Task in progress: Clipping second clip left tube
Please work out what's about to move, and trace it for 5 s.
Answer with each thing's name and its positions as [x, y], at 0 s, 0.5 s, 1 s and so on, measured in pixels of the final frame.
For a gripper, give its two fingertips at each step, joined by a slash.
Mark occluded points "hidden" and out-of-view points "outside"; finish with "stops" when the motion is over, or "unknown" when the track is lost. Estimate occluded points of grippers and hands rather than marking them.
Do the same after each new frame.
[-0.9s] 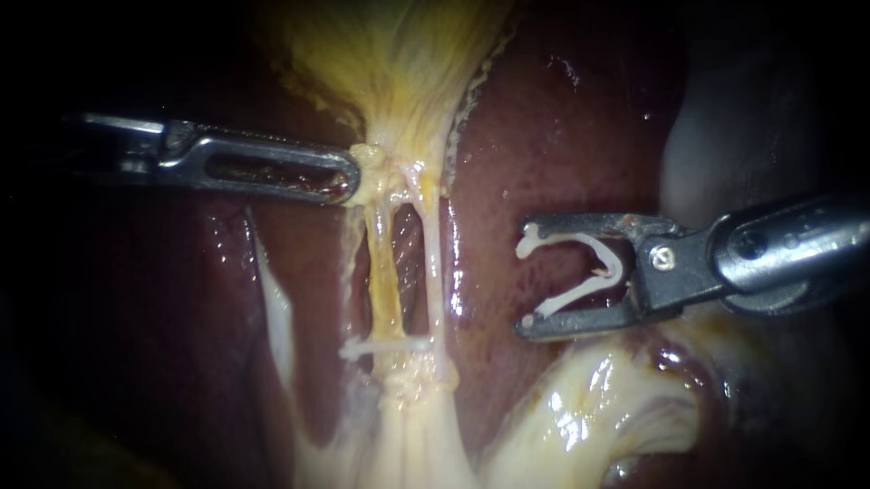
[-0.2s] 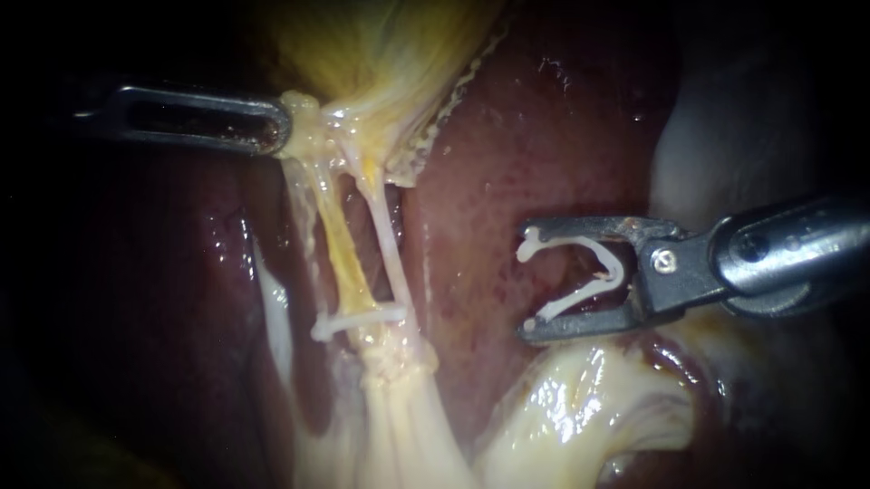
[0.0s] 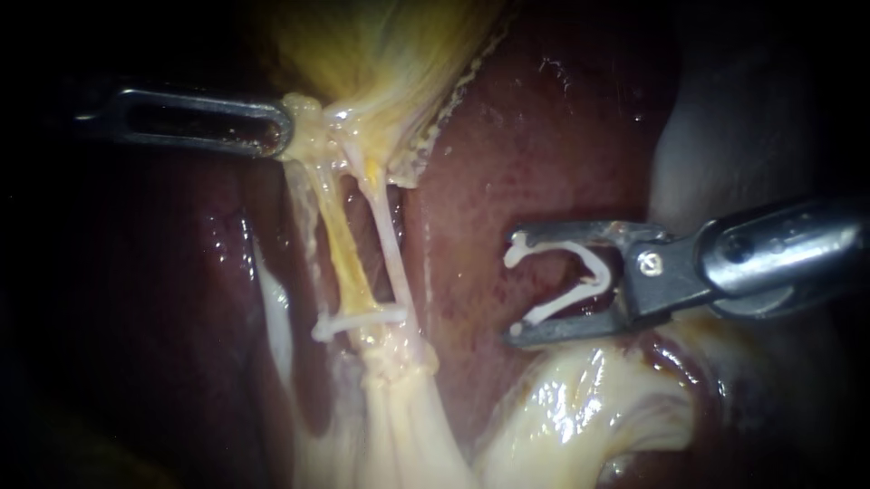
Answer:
white surgical clip: [559, 283] [484, 291] [437, 297] [432, 299] [427, 300] [420, 300] [401, 297] [379, 292] [348, 319] [341, 328] [336, 334]
white surgical clip: [359, 321] [362, 322] [365, 323] [365, 323] [366, 323] [368, 324] [369, 327] [370, 330] [353, 350] [351, 355] [349, 359]
left gripper: [292, 125]/[287, 140] [297, 128]/[291, 142] [300, 129]/[294, 144] [301, 131]/[295, 146] [302, 132]/[296, 147] [304, 134]/[299, 148] [306, 135]/[300, 149] [307, 136]/[302, 149] stops
right gripper: [510, 234]/[510, 338] [439, 251]/[432, 348] [395, 261]/[384, 354] [391, 263]/[378, 355] [386, 265]/[372, 356] [378, 268]/[365, 355] [359, 269]/[347, 347] [337, 269]/[328, 338] [306, 297]/[290, 369] [291, 315]/[285, 360] [279, 329]/[281, 353]

